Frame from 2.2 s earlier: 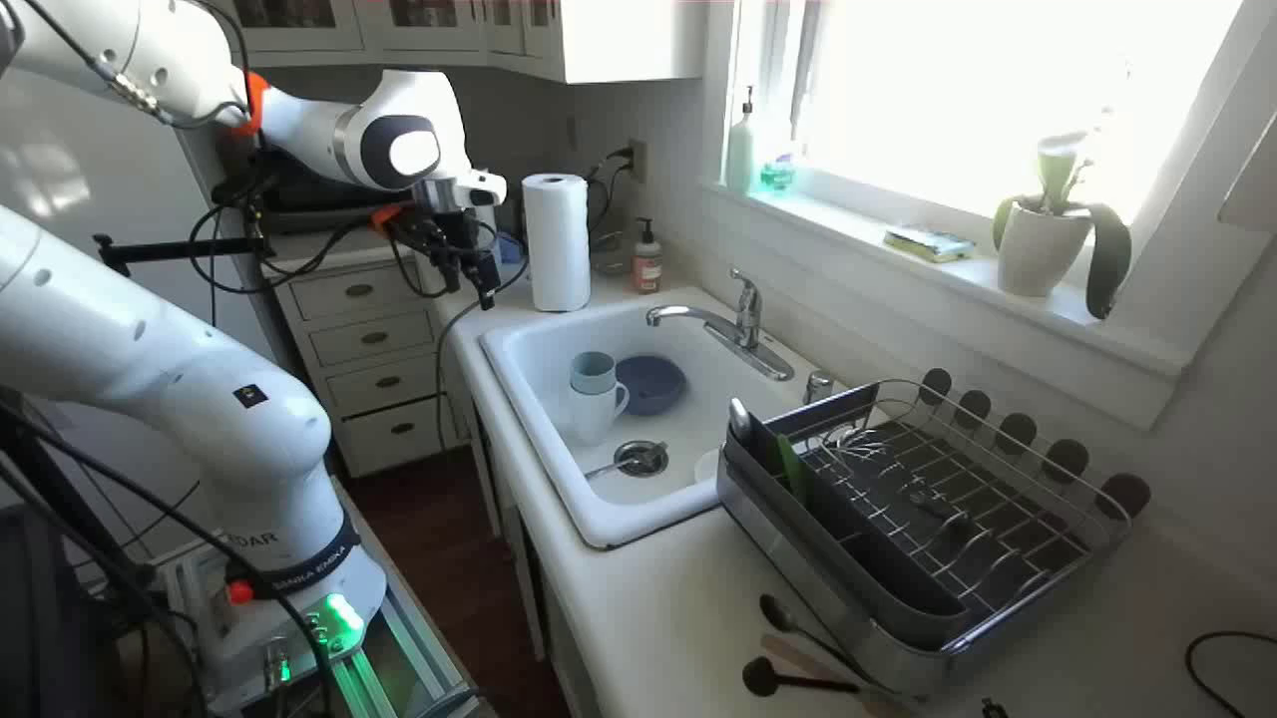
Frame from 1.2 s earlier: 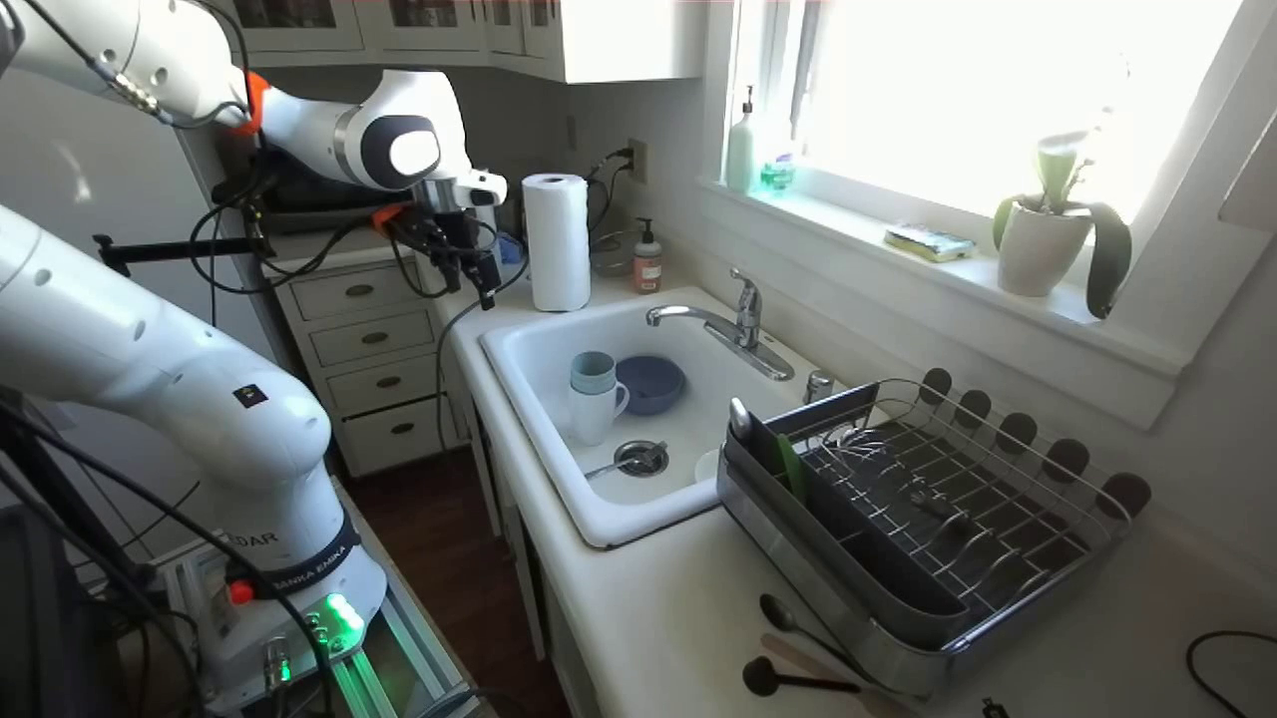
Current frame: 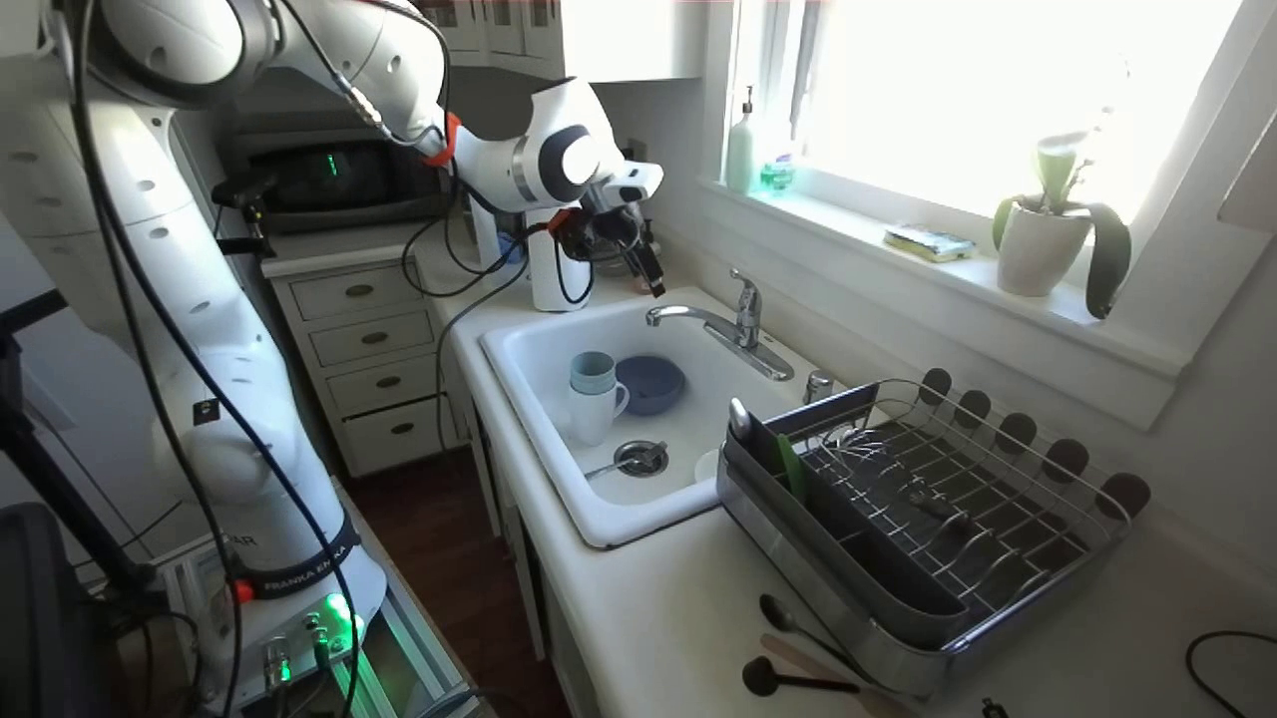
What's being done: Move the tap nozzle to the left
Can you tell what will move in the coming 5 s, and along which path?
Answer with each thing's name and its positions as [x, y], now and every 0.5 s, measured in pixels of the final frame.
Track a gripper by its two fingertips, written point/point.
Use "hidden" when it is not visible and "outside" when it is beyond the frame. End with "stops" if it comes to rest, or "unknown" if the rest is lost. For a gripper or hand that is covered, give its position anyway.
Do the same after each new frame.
gripper: [660, 293]/[641, 275] [672, 310]/[663, 299] [666, 309]/[661, 303] [651, 299]/[647, 292] [628, 286]/[628, 286] [577, 321]/[577, 321] [567, 328]/[564, 321] [628, 275]/[613, 260] [668, 252]/[647, 233] [684, 261]/[665, 241] [740, 272]/[714, 255]

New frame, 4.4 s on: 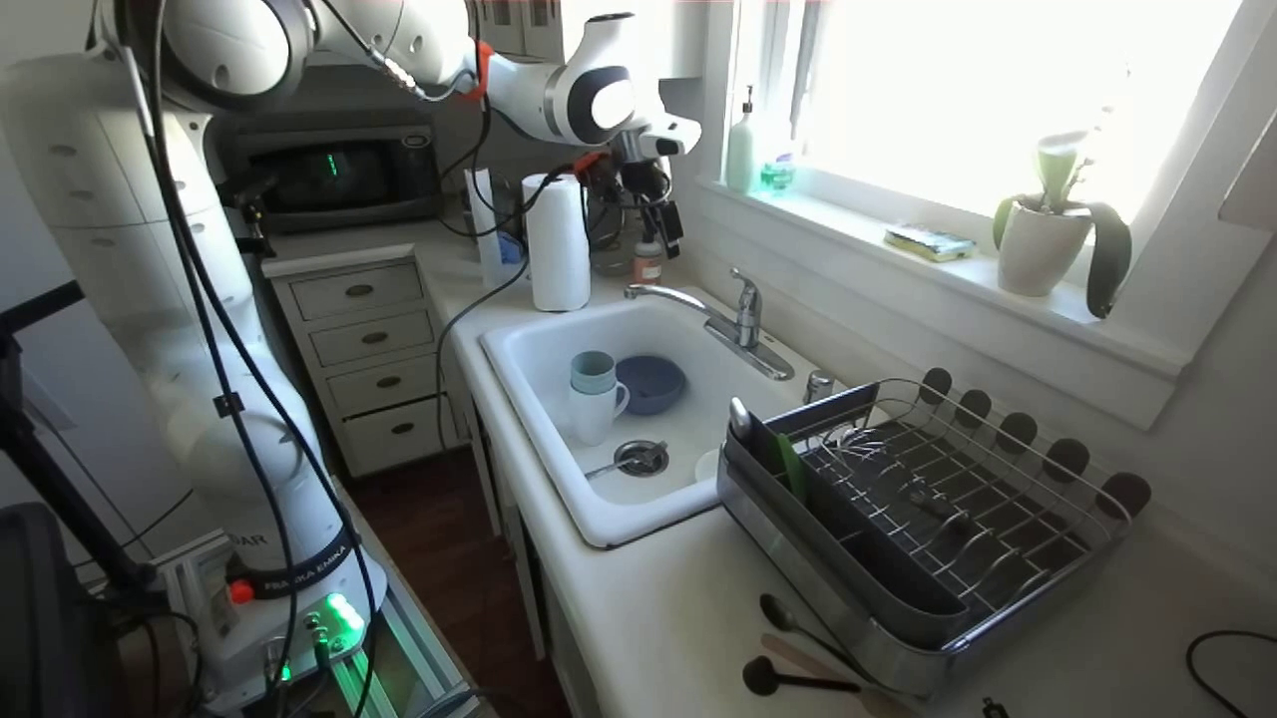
gripper: [674, 256]/[655, 236] [733, 270]/[708, 252] [749, 279]/[730, 267] [737, 280]/[730, 276] [731, 280]/[726, 275] [725, 277]/[724, 271] [723, 273]/[727, 266] [723, 272]/[728, 265] [726, 270]/[732, 264] [736, 267]/[742, 261] [740, 262]/[749, 255]

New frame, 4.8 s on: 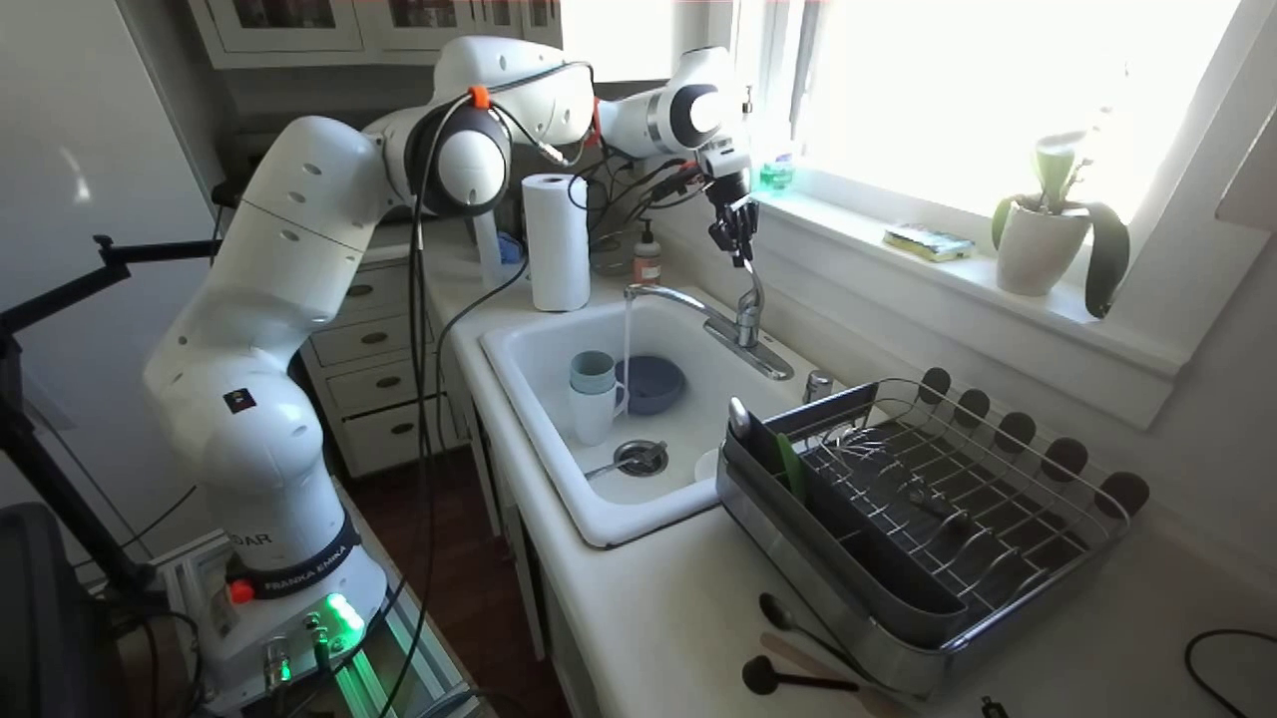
gripper: [742, 265]/[748, 259] [727, 241]/[741, 227] [696, 221]/[707, 203] [729, 216]/[719, 198] [741, 225]/[719, 207] [737, 227]/[715, 208] [737, 226]/[715, 208] [737, 226]/[715, 208] [743, 239]/[723, 219] [753, 247]/[747, 236] [754, 248]/[754, 248]

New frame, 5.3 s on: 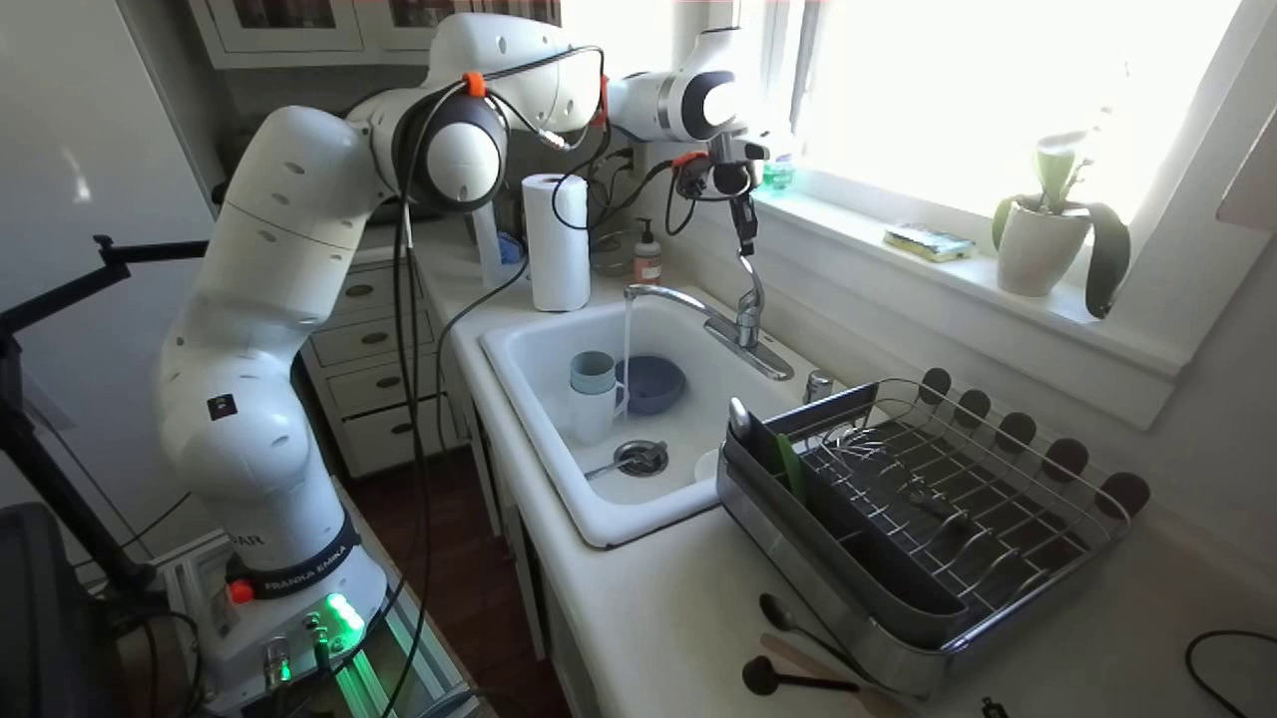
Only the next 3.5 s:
gripper: [749, 254]/[749, 253] [739, 263]/[738, 263] [733, 268]/[733, 268] [730, 271]/[730, 271] [716, 271]/[715, 270] [703, 228]/[699, 225] [666, 205]/[655, 197] [612, 211]/[605, 200]

